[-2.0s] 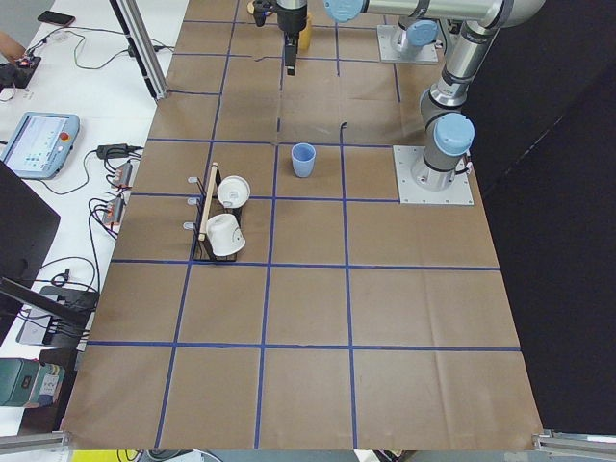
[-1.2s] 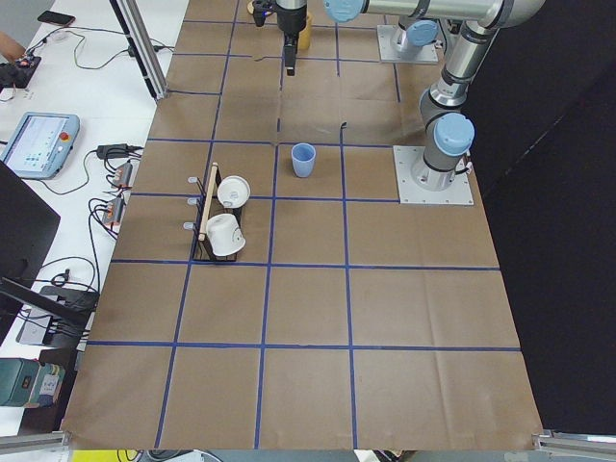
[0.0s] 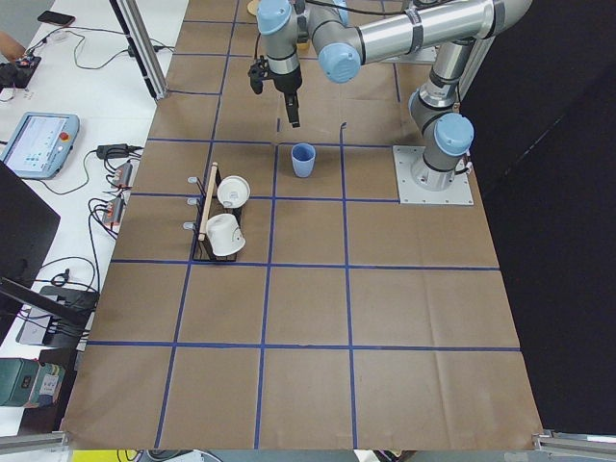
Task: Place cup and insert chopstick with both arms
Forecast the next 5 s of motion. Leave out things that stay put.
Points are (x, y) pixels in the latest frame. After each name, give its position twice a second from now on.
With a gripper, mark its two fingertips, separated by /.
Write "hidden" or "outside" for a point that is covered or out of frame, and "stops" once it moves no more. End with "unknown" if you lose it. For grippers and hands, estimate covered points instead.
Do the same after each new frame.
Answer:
light blue cup: (303, 160) (303, 160) (303, 159) (302, 158) (300, 157) (283, 125) (282, 107) (280, 89) stops
robot's left gripper: (296, 127)/(295, 105) (301, 157)/(300, 136) (304, 169)/(303, 148) (306, 171)/(305, 155) (303, 162)/(303, 161) (287, 130)/(287, 129) (279, 94)/(279, 93) (283, 88)/(282, 87) (286, 91)/(286, 89) (283, 87)/(282, 73) (281, 73)/(280, 55)
robot's right gripper: outside outside (290, 2)/outside (291, 6)/outside (290, 10)/outside (292, 9)/outside (294, 11)/outside (293, 11)/(288, 2) (290, 10)/(288, 5) (289, 9)/(287, 6) (287, 6)/(287, 4)

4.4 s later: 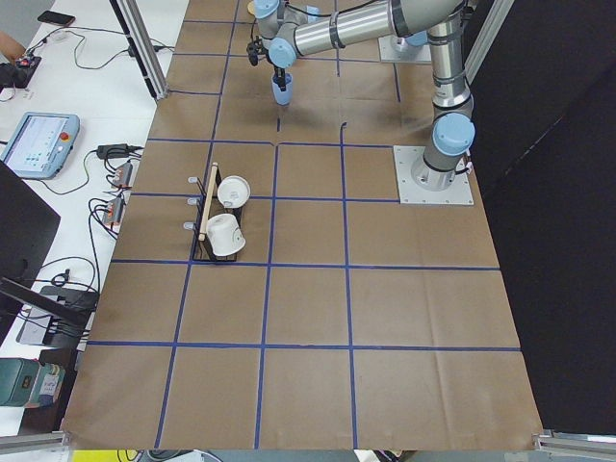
pink chopstick: hidden hidden hidden hidden hidden hidden hidden hidden (277, 49) (282, 54) (281, 63)
robot's left gripper: (284, 91)/(283, 79) (283, 77)/(281, 59) (274, 61)/(275, 42) (285, 65)/(286, 46) (292, 72)/(294, 53) stops
robot's right gripper: (289, 9)/(287, 6) (288, 6)/(287, 5) (285, 2)/(284, 1) outside outside outside outside (268, 16)/(268, 15) (270, 27)/(269, 26) (275, 36)/(275, 35) (278, 43)/(278, 41)

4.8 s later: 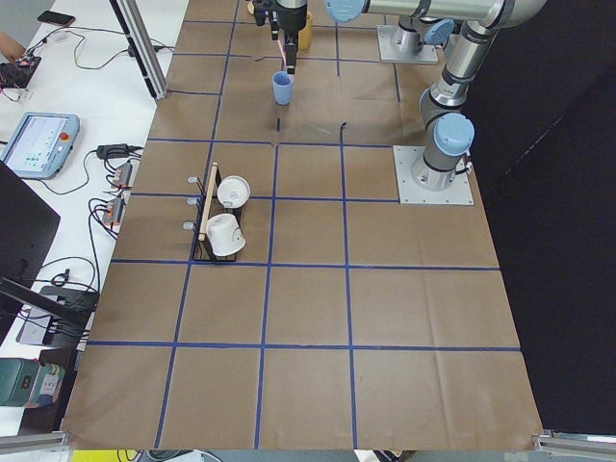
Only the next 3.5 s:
pink chopstick: (284, 58) (275, 71) (271, 77) stops
robot's right gripper: (277, 40)/(277, 39) (277, 46)/(277, 40) (271, 41)/(272, 27) (271, 31)/(270, 16) (292, 10)/outside outside outside outside

